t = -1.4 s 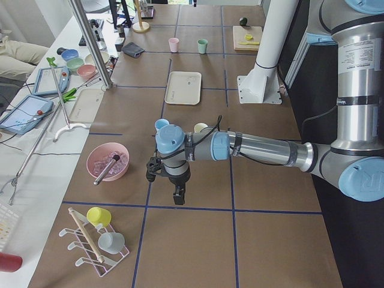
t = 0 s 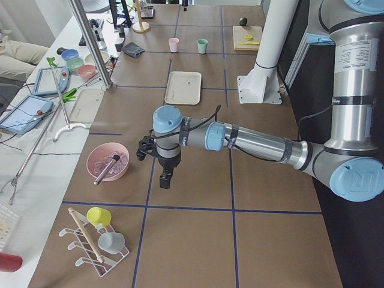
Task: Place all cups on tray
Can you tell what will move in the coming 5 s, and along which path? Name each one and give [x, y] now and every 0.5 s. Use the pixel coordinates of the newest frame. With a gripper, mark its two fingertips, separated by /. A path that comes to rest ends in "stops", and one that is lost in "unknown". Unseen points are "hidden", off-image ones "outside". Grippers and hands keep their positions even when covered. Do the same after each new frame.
pink cup: [174, 45] [174, 45] [174, 45] [174, 45] [174, 45] [173, 50] [173, 55] [174, 62] [175, 69] stops
robot's left gripper: [168, 187]/[174, 168] [164, 185]/[171, 166] [163, 184]/[170, 165] [162, 184]/[170, 165] [162, 184]/[170, 165] [162, 184]/[170, 165] [163, 184]/[170, 165] [163, 185]/[170, 166] [163, 186]/[170, 167] [163, 186]/[170, 167] [165, 171]/[170, 153]
robot's right gripper: [187, 11]/[186, 6] [176, 23]/[174, 19] [170, 36]/[169, 31] [173, 41]/[171, 36] [175, 42]/[174, 38] [175, 44]/[175, 43] [175, 54]/[175, 54] [177, 64]/[177, 64] [179, 67]/[179, 67] [176, 67]/[178, 63] [170, 49]/[171, 44]

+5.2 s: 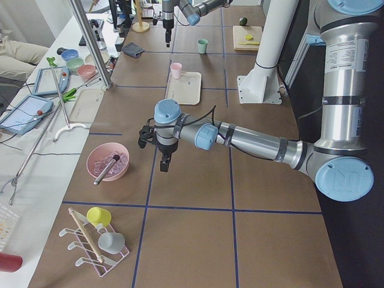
cream cup: hidden hidden hidden [201, 131] [199, 127] [198, 123] [195, 114] [192, 103] [190, 93] stops
robot's left gripper: [168, 164]/[173, 147] [183, 147]/[184, 132] [195, 140]/[194, 126] [203, 140]/[201, 126] [203, 139]/[202, 133] [201, 129]/[201, 128] [198, 102]/[197, 102] [196, 91]/[196, 91] [194, 95]/[194, 94] [195, 95]/[193, 90] [195, 102]/[192, 91]
robot's right gripper: [169, 42]/[170, 36] [175, 27]/[173, 22] [178, 25]/[175, 20] [178, 25]/[175, 20] [177, 25]/[175, 20] [177, 25]/[175, 20] [177, 25]/[175, 20] [178, 26]/[175, 21] [178, 26]/[176, 21] [179, 25]/[177, 20] [188, 24]/[187, 19]

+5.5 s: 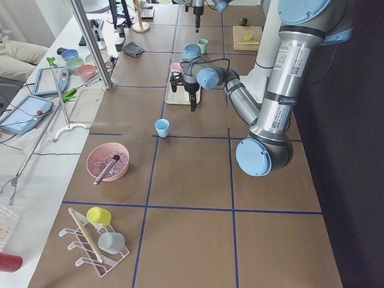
green cup: [203, 46] [203, 46] [202, 47] [200, 50] hidden hidden hidden hidden hidden [193, 72] [193, 72]
robot's left gripper: [193, 111]/[191, 99] [193, 111]/[191, 99] [193, 111]/[191, 99] [193, 112]/[191, 100] [193, 112]/[191, 100] [193, 112]/[191, 100] [193, 112]/[191, 100] [193, 113]/[191, 101] [184, 119]/[184, 107] [171, 130]/[171, 118] [165, 133]/[163, 123]
robot's right gripper: [198, 33]/[198, 28] [203, 41]/[202, 36] [205, 44]/[204, 41] [201, 46]/[201, 46] [199, 56]/[199, 56] [195, 67]/[196, 66] [196, 69]/[196, 69] [190, 66]/[192, 60] [182, 50]/[183, 44] [181, 41]/[181, 35] [182, 40]/[181, 35]

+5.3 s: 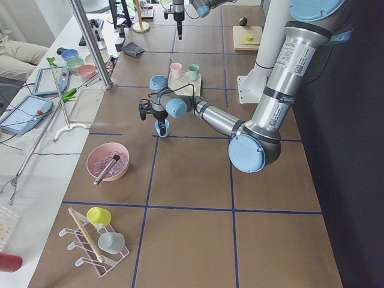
light blue cup: [162, 128] [161, 128] [162, 122] [167, 103] [170, 94] stops
robot's left gripper: [163, 135]/[162, 126] [163, 133]/[162, 130] [161, 122]/[161, 122] [169, 101]/[169, 101] [174, 95]/[174, 95] [175, 97]/[173, 92] [172, 107]/[170, 96] [158, 137]/[163, 123] [150, 171]/[158, 154] [159, 191]/[166, 171] [170, 203]/[175, 182]
robot's right gripper: [182, 40]/[181, 35] [182, 40]/[181, 35] [182, 40]/[181, 34] [182, 40]/[182, 34] [182, 40]/[182, 34] [182, 40]/[182, 34] [184, 38]/[183, 32] [186, 25]/[184, 20] [194, 11]/[191, 5] [198, 7]/[197, 2] [198, 7]/[197, 2]

